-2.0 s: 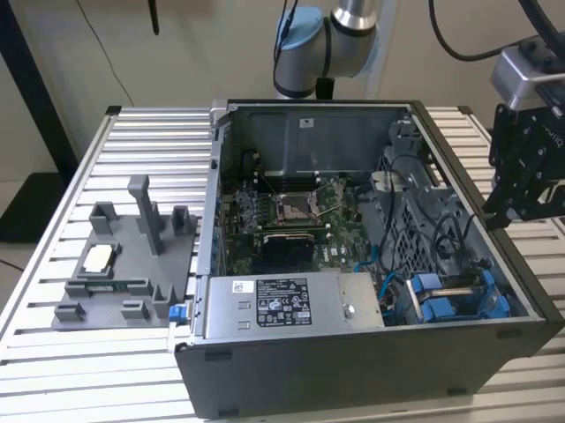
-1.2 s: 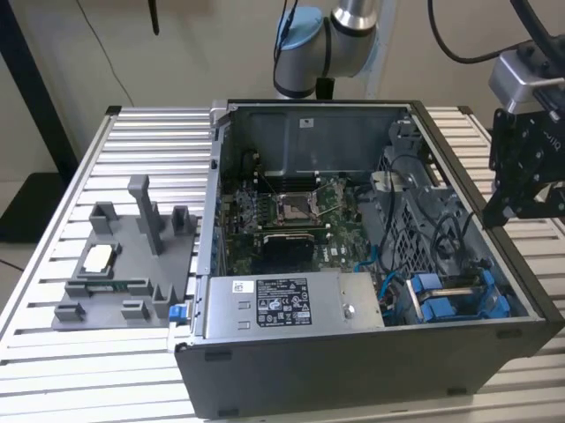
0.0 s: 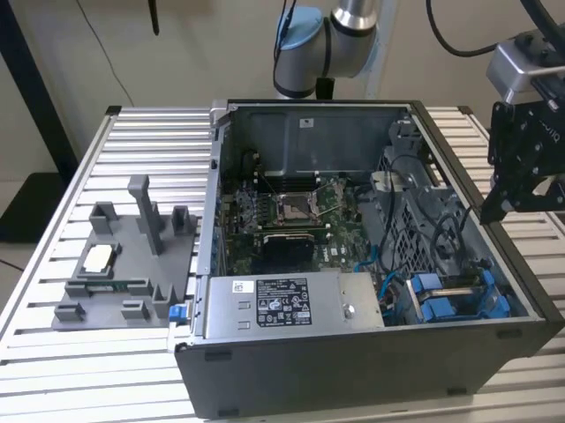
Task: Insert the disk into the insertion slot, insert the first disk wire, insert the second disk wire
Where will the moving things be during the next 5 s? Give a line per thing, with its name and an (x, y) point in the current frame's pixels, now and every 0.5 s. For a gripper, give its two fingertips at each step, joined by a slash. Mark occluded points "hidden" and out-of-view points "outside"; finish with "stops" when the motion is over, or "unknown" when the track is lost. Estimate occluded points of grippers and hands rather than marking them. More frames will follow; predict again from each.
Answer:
black disk wire: (458, 237) (452, 235) (445, 233) (440, 233) (439, 238) (439, 241) (439, 243) stops
black robot gripper: (482, 220)/(480, 211) (471, 219)/(469, 210) (460, 219)/(458, 210) (448, 220)/(446, 212) (449, 236)/(448, 227) (451, 248)/(450, 240) (452, 257)/(451, 248) (454, 265)/(452, 256) (455, 272)/(453, 263) (455, 277)/(454, 268) (455, 278)/(453, 269)

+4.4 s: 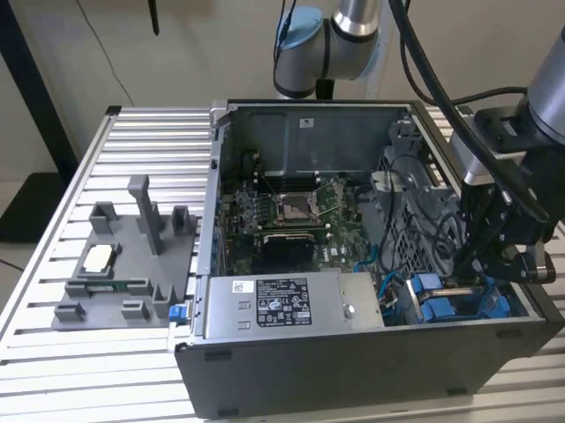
black robot gripper: (456, 277)/(454, 268) (455, 278)/(453, 269) (454, 279)/(452, 270) (453, 276)/(451, 267) (451, 268)/(450, 259) (453, 258)/(452, 249) (451, 249)/(450, 240) (445, 244)/(444, 235) stops

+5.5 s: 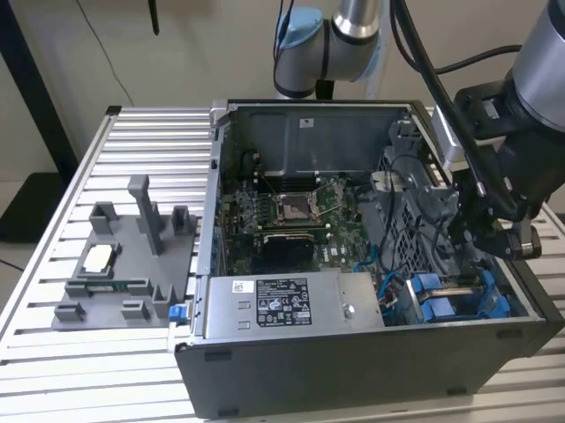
black robot gripper: (449, 240)/(449, 232) (448, 242)/(449, 234) (449, 245)/(449, 237) (450, 248)/(449, 240) (450, 253)/(450, 245) (451, 259)/(450, 250) (451, 264)/(451, 256) (451, 269)/(451, 261) stops

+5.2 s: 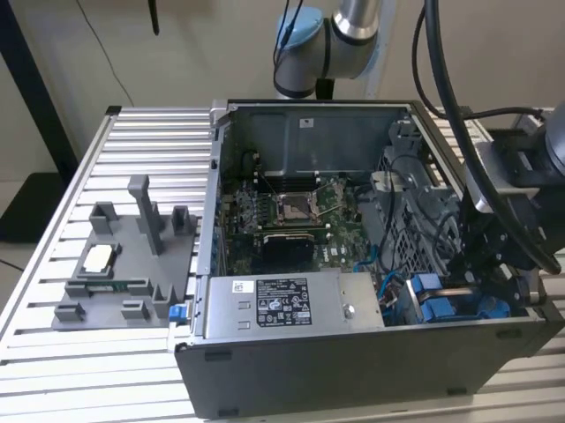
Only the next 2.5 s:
black robot gripper: (449, 274)/(449, 265) (455, 269)/(454, 256) (460, 264)/(460, 248) (466, 262)/(463, 244) (471, 263)/(466, 243) (476, 263)/(469, 242)

